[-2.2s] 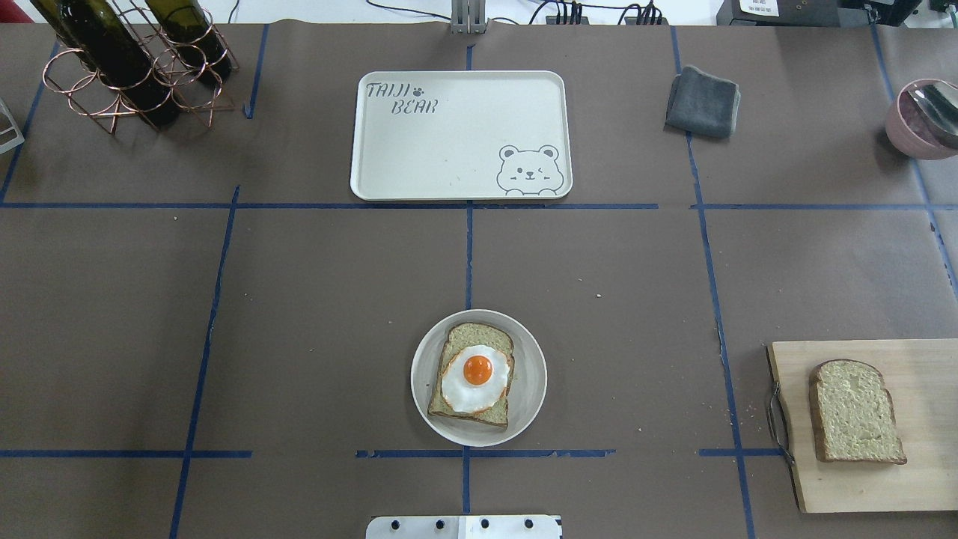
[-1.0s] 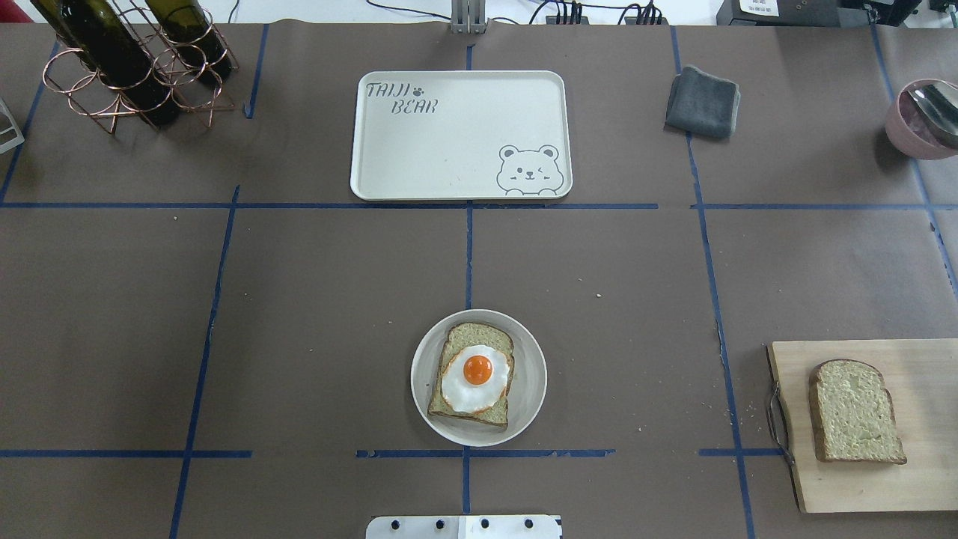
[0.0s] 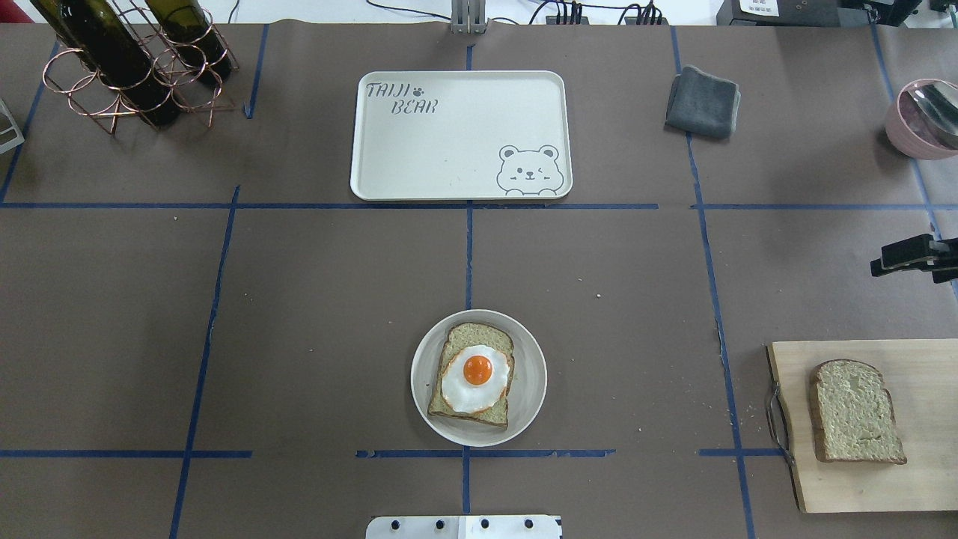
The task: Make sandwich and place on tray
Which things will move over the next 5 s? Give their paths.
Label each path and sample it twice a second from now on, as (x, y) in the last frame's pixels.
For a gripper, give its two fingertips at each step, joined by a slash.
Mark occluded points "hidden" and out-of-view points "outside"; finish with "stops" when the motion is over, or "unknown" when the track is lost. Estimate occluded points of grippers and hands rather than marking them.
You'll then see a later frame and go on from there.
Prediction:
robot's left gripper: outside (57, 205)/(110, 196) (175, 229)/(227, 213) (206, 236)/(258, 219) stops
robot's right gripper: (874, 270)/(932, 276) (842, 311)/(900, 320) (866, 356)/(925, 359) (874, 387)/(927, 386) (875, 401)/(914, 400) (871, 410)/(903, 408) (877, 411)/(901, 410) (878, 412)/(900, 411) (878, 413)/(902, 412) (885, 413)/(890, 413) (870, 404)/(875, 403)

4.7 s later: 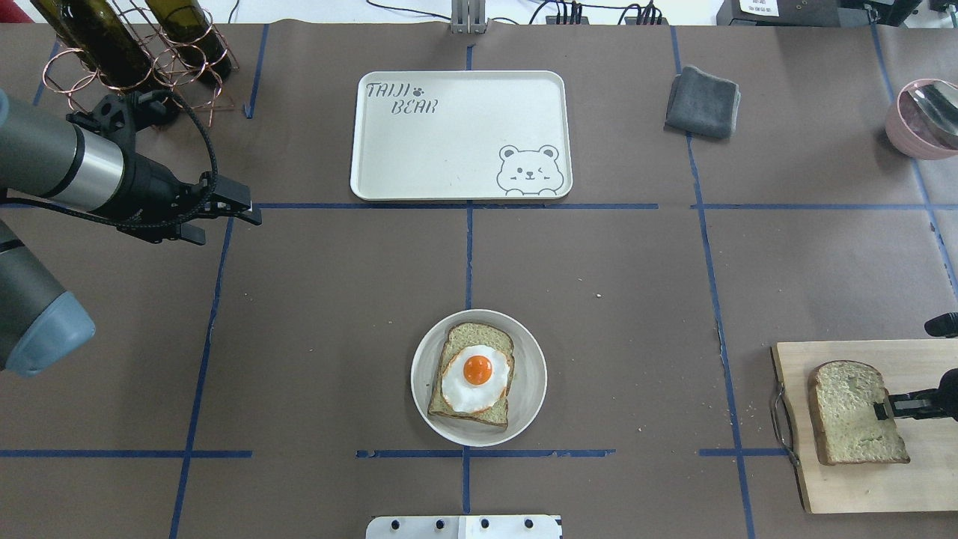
plain bread slice: (856, 413) (836, 397) (770, 332) (629, 306) (508, 346) (480, 360) stops
robot's left gripper: (205, 237)/(257, 219) (204, 237)/(256, 219) (204, 238)/(255, 221) (203, 239)/(254, 222) (204, 239)/(253, 222) (203, 239)/(253, 223) (204, 240)/(253, 223) (208, 240)/(257, 223) (245, 255)/(295, 240) (312, 305)/(364, 290) (358, 345)/(405, 333)
robot's right gripper: (880, 411)/(885, 411) (864, 393)/(869, 393) (808, 331)/(811, 331) (655, 290)/(659, 291) (534, 347)/(539, 348) (505, 360)/(509, 360) (505, 362)/(512, 362) (499, 354)/(535, 358) (517, 319)/(578, 328) (579, 289)/(645, 287) (631, 267)/(697, 257)

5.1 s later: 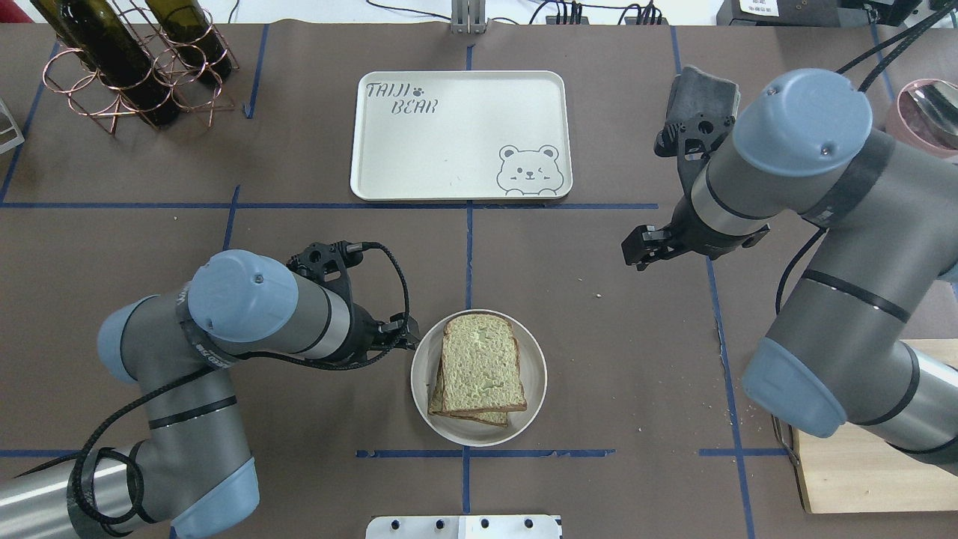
plain bread slice: (481, 365) (481, 365) (480, 365) (479, 357) (487, 354) (487, 315) (486, 271) (479, 210) (467, 145) (459, 110) (455, 105)
round white plate: (479, 377) (479, 377) (479, 377) (476, 371) (481, 369) (483, 332) (484, 289) (481, 230) (474, 167) (464, 130) (458, 124)
bread slice with fried egg: (473, 376) (473, 376) (473, 375) (473, 367) (480, 364) (482, 330) (483, 290) (479, 233) (471, 170) (465, 134) (460, 129)
robot's left gripper: (364, 354)/(409, 342) (385, 378)/(420, 370) (396, 378)/(424, 371) (409, 376)/(417, 374) (418, 375)/(421, 374) (439, 363)/(442, 362) (441, 336)/(444, 335) (421, 259)/(423, 257) (421, 199)/(423, 197) (424, 169)/(426, 167) (424, 162)/(425, 160)
robot's right gripper: (640, 264)/(706, 254) (674, 254)/(739, 242) (684, 252)/(749, 240) (686, 251)/(751, 239) (697, 247)/(762, 235) (718, 242)/(783, 228) (772, 232)/(836, 216) (875, 213)/(938, 196) outside outside outside

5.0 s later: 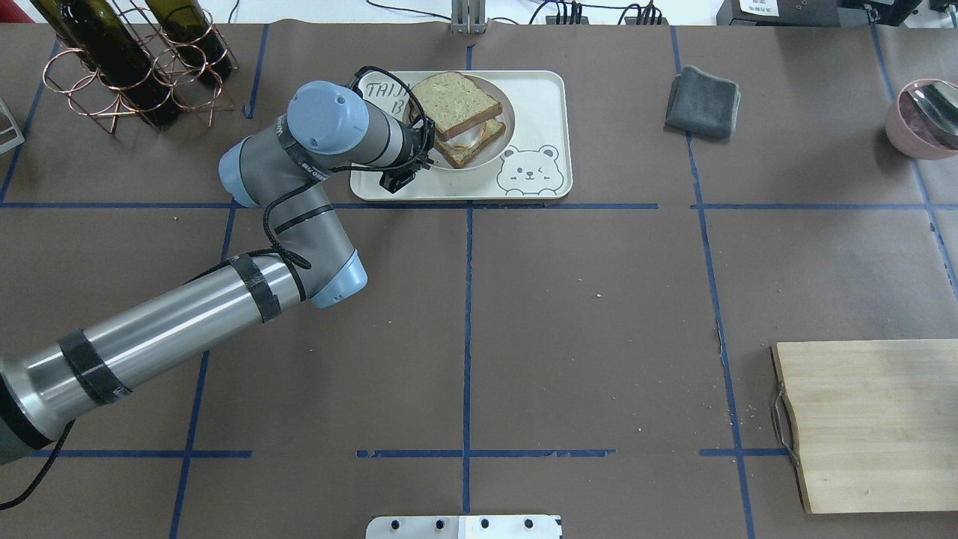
robot's left gripper: (424, 162)/(425, 160) (422, 161)/(425, 157) (362, 180)/(394, 143) (282, 190)/(330, 157) (136, 159)/(200, 145) outside/(1, 134) outside outside outside outside outside

